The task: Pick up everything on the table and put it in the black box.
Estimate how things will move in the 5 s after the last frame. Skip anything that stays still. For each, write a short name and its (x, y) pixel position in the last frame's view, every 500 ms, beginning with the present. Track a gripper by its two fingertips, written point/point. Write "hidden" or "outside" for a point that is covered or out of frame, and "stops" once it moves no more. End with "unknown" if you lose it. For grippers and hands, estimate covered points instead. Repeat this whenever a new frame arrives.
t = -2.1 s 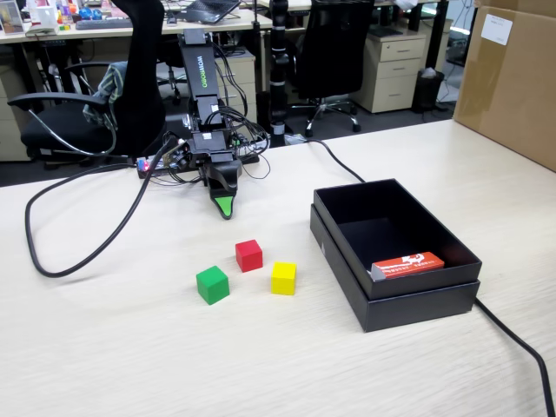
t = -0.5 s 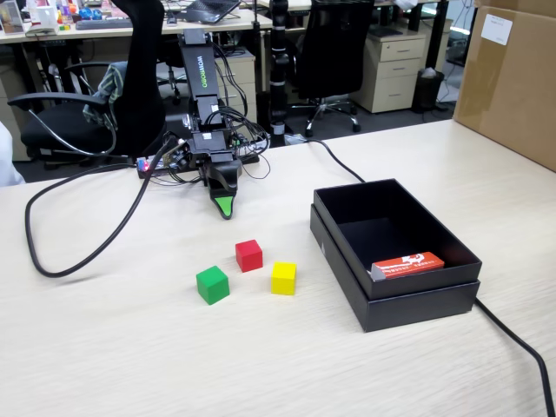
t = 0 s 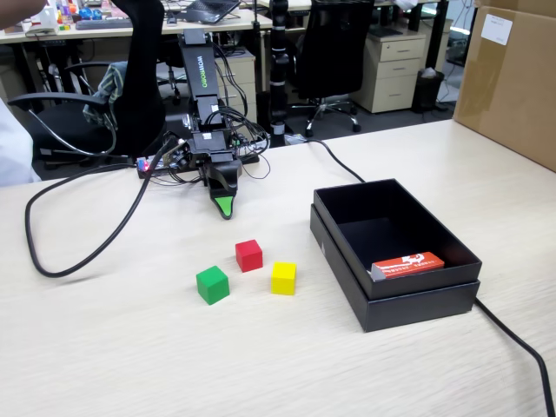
red cube: (249, 255) (249, 255) (249, 255) (249, 255) (249, 255) (259, 235) (315, 171) (360, 198) (358, 215) (357, 232) (357, 232)
black robot gripper: (227, 217)/(233, 193) (227, 207)/(235, 201) (239, 205)/(248, 215) (243, 237)/(251, 255) (245, 255)/(253, 274) (255, 236)/(262, 250) (308, 174)/(326, 180) (353, 199)/(375, 198) (350, 207)/(378, 202) (347, 216)/(381, 206) (316, 160)/(342, 151)

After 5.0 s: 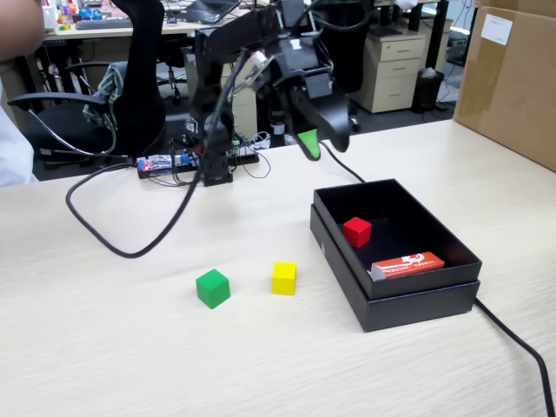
green cube: (213, 288) (213, 288) (213, 288) (214, 285) (243, 250) (343, 173) (366, 211) (366, 216) stops
black robot gripper: (316, 160)/(342, 151) (218, 228)/(232, 243) (206, 270)/(216, 288) (211, 282)/(218, 303) (239, 250)/(248, 262) (334, 179)/(357, 177) (356, 211)/(385, 206) (332, 211)/(364, 208) (290, 225)/(308, 234) (278, 264)/(290, 283) (283, 268)/(293, 285)

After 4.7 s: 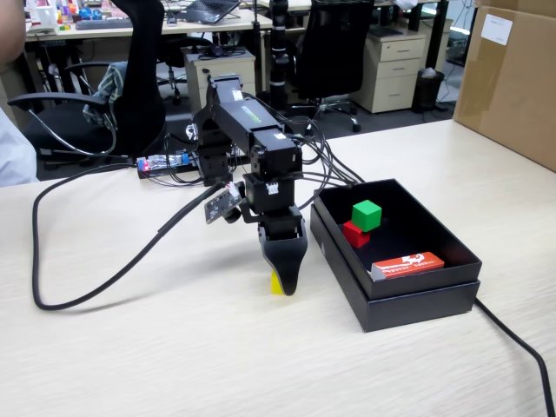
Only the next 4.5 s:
yellow cube: (283, 278) (291, 264) (359, 201) (359, 242) (360, 245) stops
black robot gripper: (279, 275)/(289, 295) (285, 264)/(295, 279) (350, 204)/(374, 210) (352, 244)/(378, 246) (338, 188)/(367, 175) (286, 168)/(302, 147) (245, 178)/(251, 157) (233, 199)/(241, 174) (226, 219)/(236, 189) (225, 219)/(234, 190)

